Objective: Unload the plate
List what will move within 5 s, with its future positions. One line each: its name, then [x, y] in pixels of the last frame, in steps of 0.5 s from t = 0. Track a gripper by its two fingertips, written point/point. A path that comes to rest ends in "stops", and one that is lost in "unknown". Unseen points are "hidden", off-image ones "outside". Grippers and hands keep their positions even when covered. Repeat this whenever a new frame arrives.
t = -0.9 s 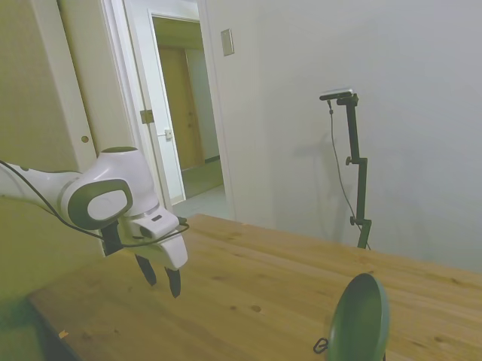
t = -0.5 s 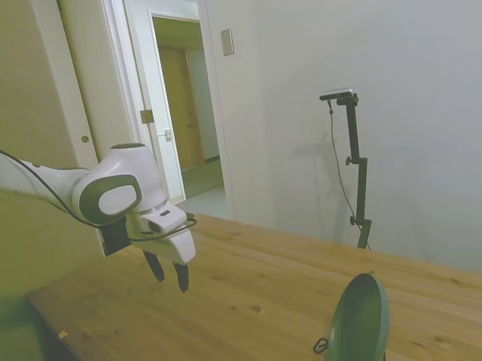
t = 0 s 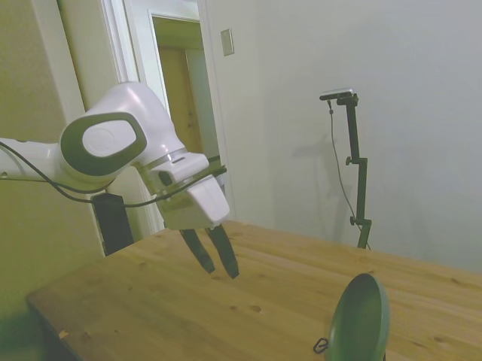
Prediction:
green plate: [359, 327] [359, 327] [359, 327] [359, 327] [359, 327] [359, 327] [359, 327] [359, 327] [359, 327] [364, 323] [369, 317]
black wire plate stand: [352, 350] [352, 350] [352, 350] [352, 350] [352, 350] [352, 350] [352, 350] [352, 350] [352, 350] [355, 348] [359, 343]
gripper: [231, 274]/[210, 269] [296, 259]/[266, 258] [342, 258]/[305, 257] [371, 263]/[327, 260] [406, 278]/[354, 267] [413, 293]/[360, 281] [426, 302]/[371, 295] [427, 305]/[373, 303] [424, 306]/[371, 305] [408, 307]/[385, 306] [398, 307]/[397, 307]

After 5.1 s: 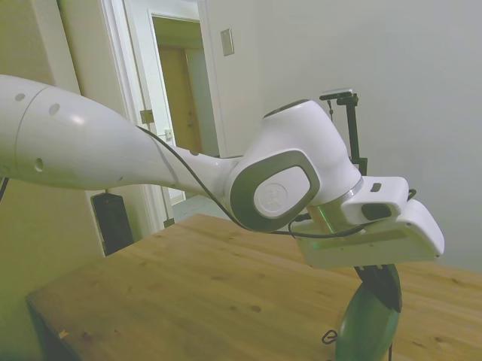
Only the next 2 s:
green plate: [369, 316] [355, 265] [335, 231] [328, 252] [332, 281]
gripper: [398, 306]/[397, 306] [387, 257]/[387, 257] [358, 230]/[358, 230] [351, 258]/[351, 258] [360, 295]/[360, 295]

